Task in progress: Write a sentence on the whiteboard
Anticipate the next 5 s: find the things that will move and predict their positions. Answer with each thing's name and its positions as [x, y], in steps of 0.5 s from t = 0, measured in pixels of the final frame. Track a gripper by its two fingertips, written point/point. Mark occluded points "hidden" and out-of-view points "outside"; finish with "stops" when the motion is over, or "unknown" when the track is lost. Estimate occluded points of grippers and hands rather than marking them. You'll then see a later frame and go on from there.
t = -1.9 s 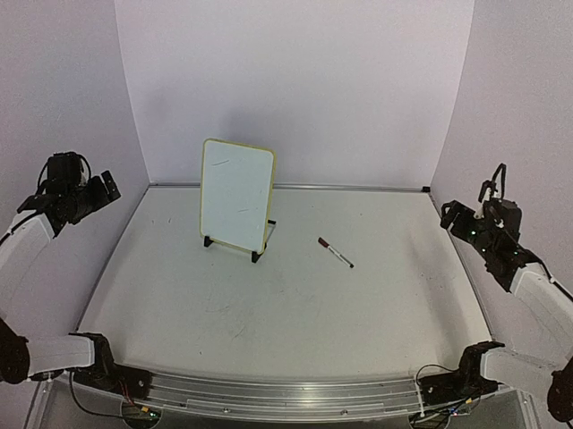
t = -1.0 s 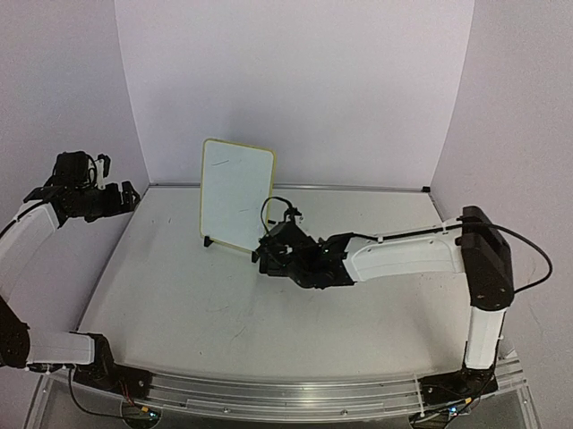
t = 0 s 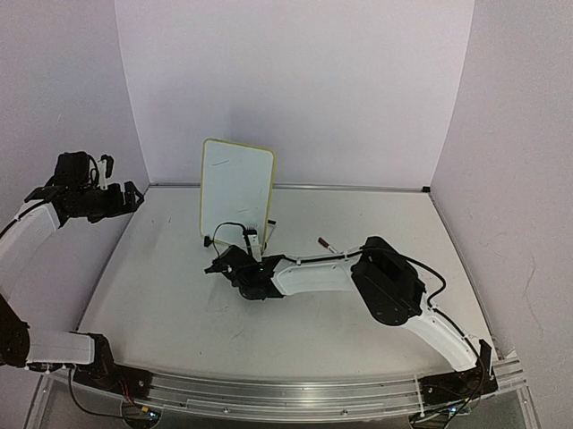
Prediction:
yellow-framed whiteboard: [236, 196] [236, 196] [234, 198] [241, 208] [255, 218] [256, 219] [256, 219] [260, 220] [254, 216] [248, 208] [253, 199]
black easel stand: [240, 236] [241, 235] [237, 240] [248, 250] [261, 258] [261, 258] [261, 258] [263, 257] [261, 255] stops
left gripper: [144, 199]/[138, 198] [145, 200]/[139, 198] [146, 202]/[140, 199] [154, 205]/[148, 203] [184, 214]/[179, 210] [211, 205]/[207, 201] [230, 180]/[226, 175] [234, 178]/[232, 175] [226, 179]/[224, 175] [219, 175]/[217, 171] [220, 170]/[219, 166]
right gripper: [205, 271]/[231, 257] [212, 262]/[244, 250] [217, 265]/[250, 253] [241, 273]/[267, 261] [262, 281]/[287, 267] [280, 272]/[293, 263] [307, 262]/[318, 256] [322, 256]/[332, 251] [325, 251]/[335, 246] [328, 249]/[338, 246] [332, 247]/[342, 244]

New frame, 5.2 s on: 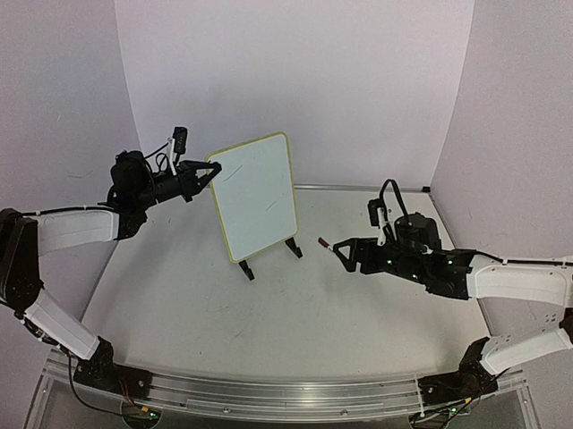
yellow-framed whiteboard: [254, 197] [257, 207] stops
white marker pen: [338, 254] [338, 254] [338, 254] [338, 254] [338, 254] [338, 254] [338, 254] [340, 255] [342, 260] [303, 272] [288, 273]
red marker cap: [323, 242] [323, 242] [323, 242] [323, 242] [323, 242] [323, 242] [323, 242] [326, 242] [330, 244] [284, 250] [269, 249]
left gripper: [221, 168]/[219, 164] [225, 179]/[223, 175] [227, 181]/[225, 178] [229, 184]/[219, 178] [228, 185]/[211, 178] [216, 187]/[195, 180] [197, 216]/[181, 206] [194, 240]/[178, 227] [214, 255]/[198, 242] [269, 251]/[257, 242] [273, 250]/[266, 242]
right gripper: [333, 247]/[343, 244] [337, 247]/[346, 244] [338, 248]/[347, 245] [339, 249]/[348, 246] [340, 249]/[349, 245] [340, 245]/[350, 238] [338, 252]/[348, 245] [341, 262]/[347, 256] [345, 269]/[349, 265] [307, 284]/[311, 280] [294, 285]/[297, 281]

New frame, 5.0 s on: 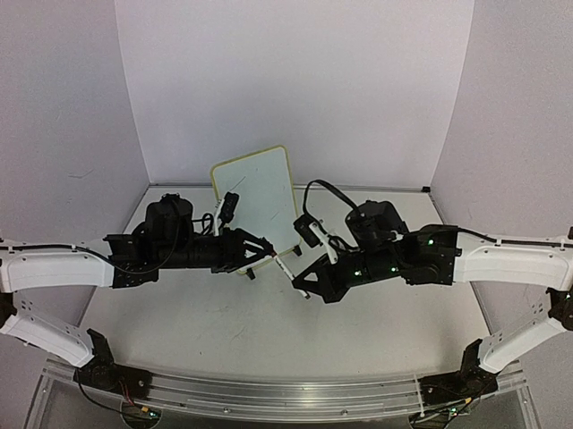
white marker pen: [287, 273] [286, 275] [286, 258] [287, 222] [287, 222] [288, 222] [289, 222] [289, 222] [290, 229] [306, 236] [325, 241]
red marker cap: [268, 249] [264, 253] [261, 238] [251, 207] [252, 207] [254, 208] [256, 208] [255, 207] [256, 215] [225, 207] [195, 229]
left gripper: [273, 250]/[267, 242] [274, 251]/[271, 246] [269, 234]/[267, 229] [258, 203]/[255, 196] [259, 202]/[256, 196] [261, 202]/[258, 196] [263, 202]/[260, 196] [262, 202]/[260, 196] [263, 210]/[260, 203] [231, 203]/[228, 197] [201, 227]/[197, 222]
right gripper: [293, 285]/[296, 281] [291, 285]/[295, 280] [284, 265]/[289, 259] [280, 223]/[283, 217] [275, 220]/[278, 215] [271, 218]/[274, 213] [272, 219]/[274, 214] [274, 219]/[276, 214] [275, 227]/[278, 221] [294, 235]/[296, 231] [315, 241]/[317, 237]

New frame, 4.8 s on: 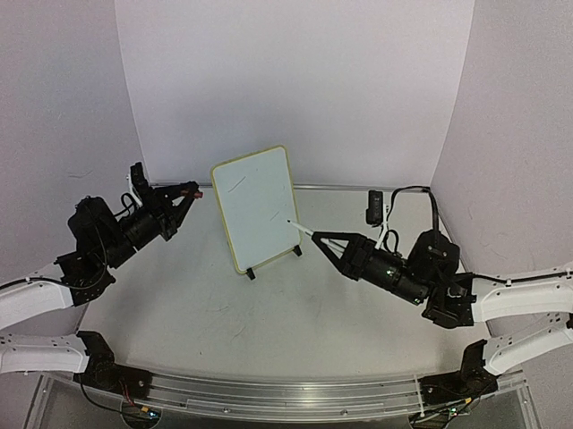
white marker pen: [321, 238] [329, 245] [334, 252] [332, 247] [308, 221] [287, 208] [274, 201] [261, 192] [250, 184] [247, 185] [249, 198]
red marker cap: [192, 193] [198, 270] [207, 304] stops
left gripper: [198, 189]/[195, 184] [204, 269]/[200, 266] [212, 301]/[204, 299] [214, 276]/[203, 270] [212, 212]/[203, 206] [219, 194]/[213, 188] [219, 191]/[215, 186] stops
right gripper: [312, 238]/[314, 233] [318, 245]/[319, 242] [321, 253]/[321, 249] [318, 248]/[319, 244] [296, 223]/[297, 219] [275, 211]/[276, 207] [262, 203]/[263, 199] [249, 194]/[250, 190] [239, 185]/[240, 181] [236, 186]/[237, 182] [238, 199]/[239, 195]

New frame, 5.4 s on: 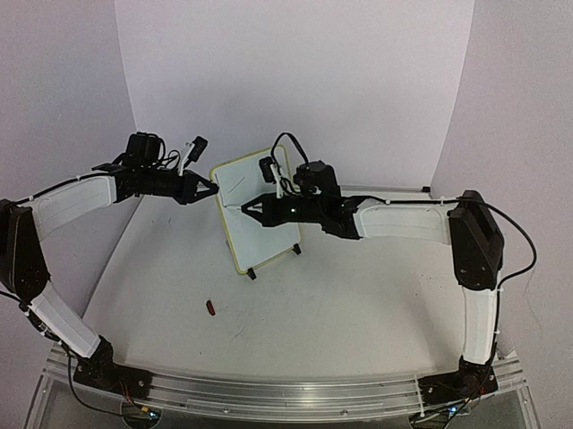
white marker pen: [251, 208] [252, 191] [253, 183] [250, 192] [249, 200] [255, 205] [257, 197] [256, 187] [256, 194] stops
right gripper: [240, 210]/[241, 206] [241, 191]/[242, 187] [242, 182]/[243, 179] [239, 192]/[240, 188] [238, 200]/[239, 196] [244, 205]/[245, 201] [247, 197]/[248, 193] [246, 187]/[247, 183] [245, 194]/[246, 191] [246, 202]/[247, 198] [247, 197]/[248, 194]

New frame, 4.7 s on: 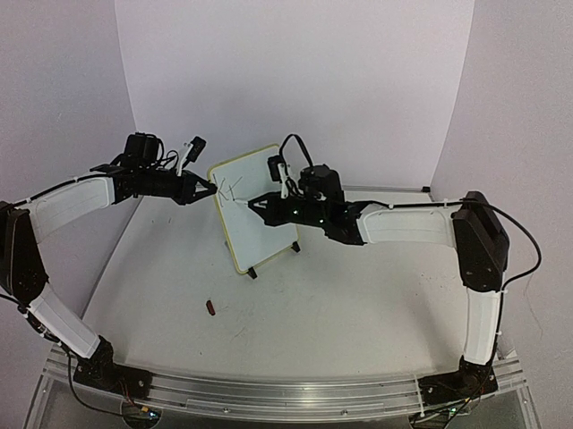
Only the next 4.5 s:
white marker pen: [258, 206] [258, 191] [257, 183] [254, 186] [252, 188] [267, 192] [274, 187] [270, 191] [266, 194] [263, 197]
right gripper: [247, 206]/[248, 202] [248, 190]/[249, 187] [246, 182]/[247, 179] [243, 185]/[244, 181] [241, 187]/[242, 183] [256, 192]/[257, 188] [263, 187]/[263, 184] [258, 192]/[259, 189] [255, 195]/[256, 192] [252, 198]/[253, 195]

